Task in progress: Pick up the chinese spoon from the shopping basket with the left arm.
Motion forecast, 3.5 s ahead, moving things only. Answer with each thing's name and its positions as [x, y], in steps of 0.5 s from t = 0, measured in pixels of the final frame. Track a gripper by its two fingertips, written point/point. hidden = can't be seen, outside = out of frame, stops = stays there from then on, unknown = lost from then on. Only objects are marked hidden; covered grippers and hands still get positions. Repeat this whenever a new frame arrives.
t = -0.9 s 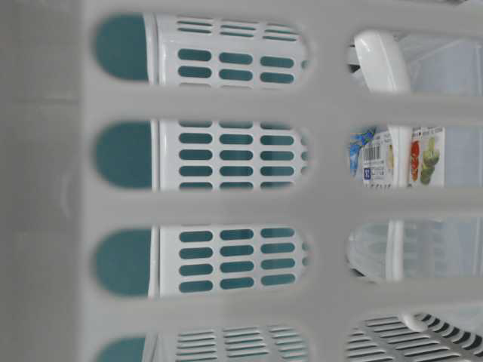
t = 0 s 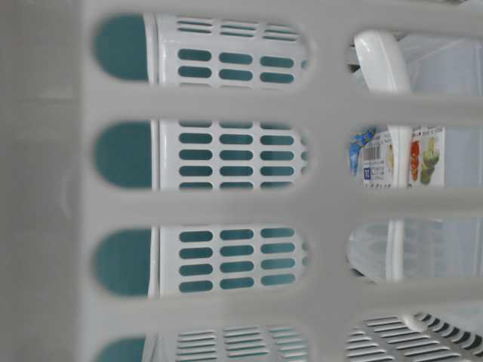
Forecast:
white chinese spoon: [392, 151] [392, 151] [392, 151] [398, 150] [243, 136] hidden hidden hidden
black robot gripper: outside [273, 186]/[254, 179] [373, 177]/[353, 172] [431, 173]/[419, 167] [270, 167]/[264, 160] outside outside outside

